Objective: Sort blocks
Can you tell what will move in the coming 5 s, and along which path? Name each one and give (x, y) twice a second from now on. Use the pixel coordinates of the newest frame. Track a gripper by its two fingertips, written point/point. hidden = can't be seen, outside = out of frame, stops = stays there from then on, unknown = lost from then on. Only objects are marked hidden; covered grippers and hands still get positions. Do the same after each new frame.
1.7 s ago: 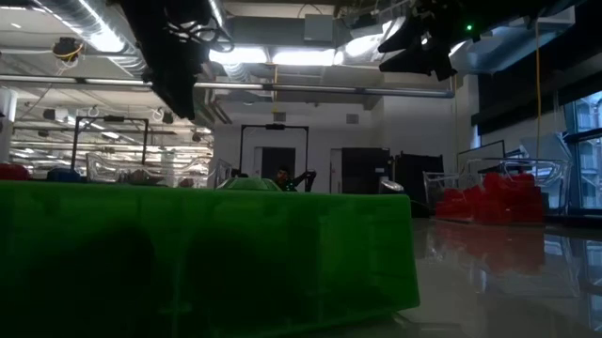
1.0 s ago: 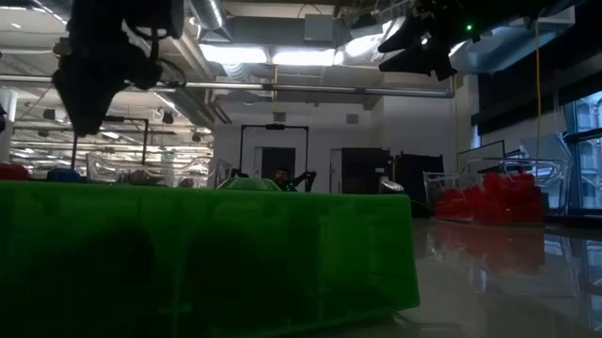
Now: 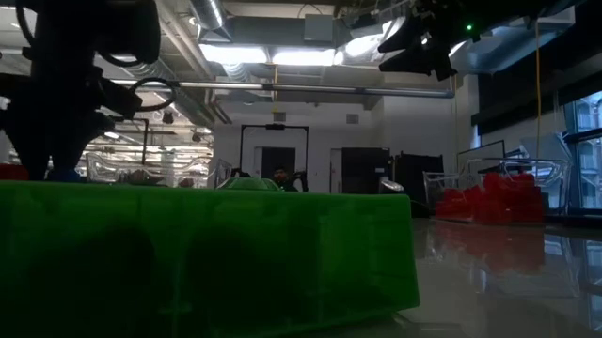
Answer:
short green block: hidden hidden hidden hidden hidden hidden hidden hidden hidden (178, 155) (190, 173)
robot's left gripper: (64, 181)/(39, 181) (64, 199)/(35, 205) (74, 206)/(50, 213) (87, 209)/(78, 213) (84, 200)/(82, 201) (162, 162)/(161, 163) (148, 192)/(143, 197) (143, 212)/(138, 217) (147, 205)/(143, 208) (202, 108)/(205, 110) (186, 101)/(194, 104)

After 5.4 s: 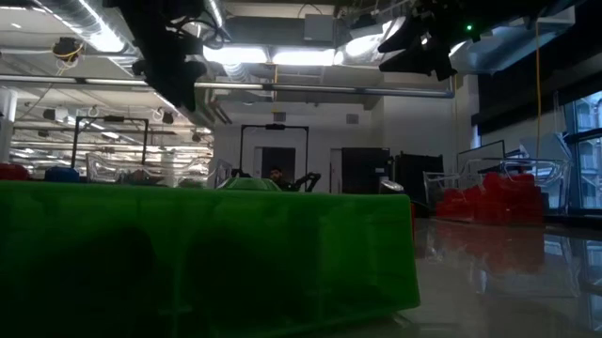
robot's left gripper: (179, 107)/(191, 111) (230, 94)/(236, 84) (267, 138)/(265, 133) (285, 181)/(274, 190) (286, 189)/(271, 200) (278, 184)/(264, 194) (274, 206)/(262, 217) (271, 211)/(265, 216) (266, 202)/(265, 203) (281, 171)/(281, 171) (290, 170)/(292, 165)

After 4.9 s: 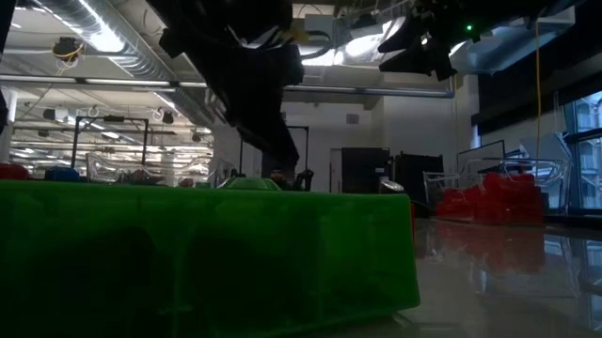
small green block: hidden hidden hidden (292, 167) (246, 128) (211, 114) (198, 151) (198, 188) stops
robot's left gripper: (293, 165)/(295, 161) (285, 198)/(288, 196) (284, 208)/(285, 208) (283, 161)/(283, 161) (242, 97)/(242, 97) (202, 121)/(203, 121) (195, 132)/(195, 132) (200, 122)/(209, 125) (279, 83)/(285, 74) (340, 116)/(348, 107) (348, 168)/(359, 164)

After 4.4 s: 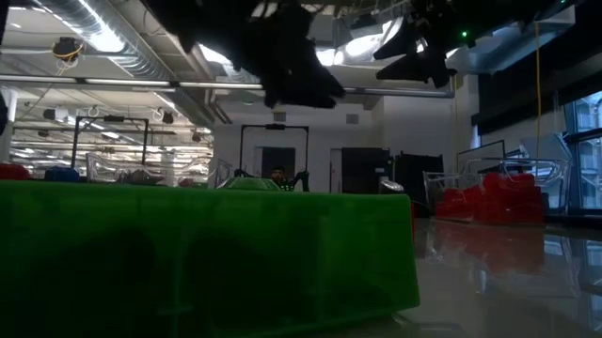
long green block: hidden hidden hidden hidden hidden (364, 192) (347, 159) (299, 131) (243, 125) (195, 127) (181, 181)
robot's left gripper: (333, 104)/(341, 95) (350, 160)/(360, 154) (341, 204)/(352, 205) (341, 210)/(349, 213) (344, 210)/(346, 211) (341, 196)/(344, 197) (332, 150)/(334, 151) (286, 119)/(288, 120) (227, 114)/(230, 116) (187, 121)/(191, 123) (175, 127)/(184, 131)

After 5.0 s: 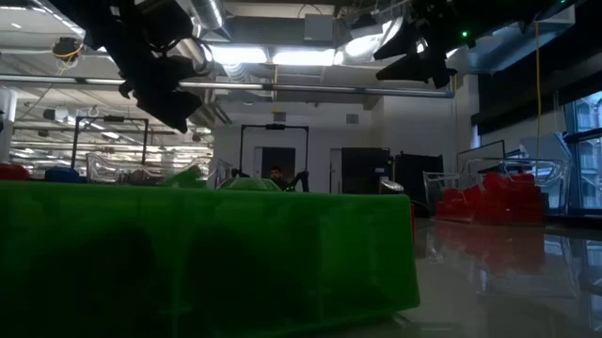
green single-stud block: (249, 227) (249, 227) (249, 227) (249, 227) (249, 227) (249, 227) (249, 227) (252, 228) (260, 227) (268, 182) (241, 134)
robot's left gripper: (175, 127)/(184, 131) (220, 103)/(229, 101) (256, 89)/(258, 79) (285, 124)/(284, 118) (315, 119)/(316, 104) (278, 138)/(277, 120) (269, 170)/(260, 154) (270, 204)/(259, 201) (279, 203)/(271, 202) (282, 176)/(278, 174) (246, 76)/(245, 75)
robot's right gripper: (376, 78)/(374, 59) (376, 78)/(374, 59) (376, 78)/(374, 59) (376, 77)/(374, 58) (380, 86)/(375, 67) (380, 85)/(375, 67) (380, 86)/(375, 67) (382, 89)/(376, 71) stops

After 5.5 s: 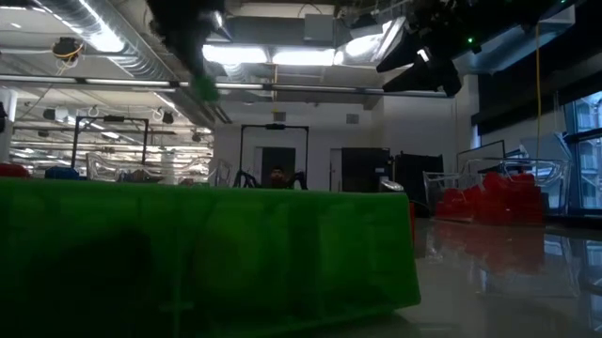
large long green block: (199, 255) (199, 255) (199, 255) (199, 255) (199, 255) (199, 255) (199, 255) (199, 255) (199, 256) (193, 252) (197, 174)
green single-stud block: (204, 88) (181, 116) (178, 122) (182, 131) hidden hidden hidden hidden hidden hidden hidden
robot's left gripper: (199, 77)/(202, 79) (172, 105)/(182, 110) (169, 114)/(184, 118) (174, 110)/(189, 114) (217, 105)/(228, 105) (269, 75)/(271, 63) (299, 80)/(299, 56) (310, 97)/(336, 30) (281, 190)/(314, 153) (278, 287)/(308, 302) (291, 252)/(317, 253)
robot's right gripper: (383, 91)/(377, 72) (383, 90)/(377, 72) (384, 93)/(378, 75) (384, 93)/(378, 75) (384, 93)/(378, 75) (385, 95)/(378, 77) (392, 84)/(384, 71) (404, 65)/(390, 54) (414, 47)/(394, 41) (412, 58)/(390, 51) (412, 60)/(390, 52)

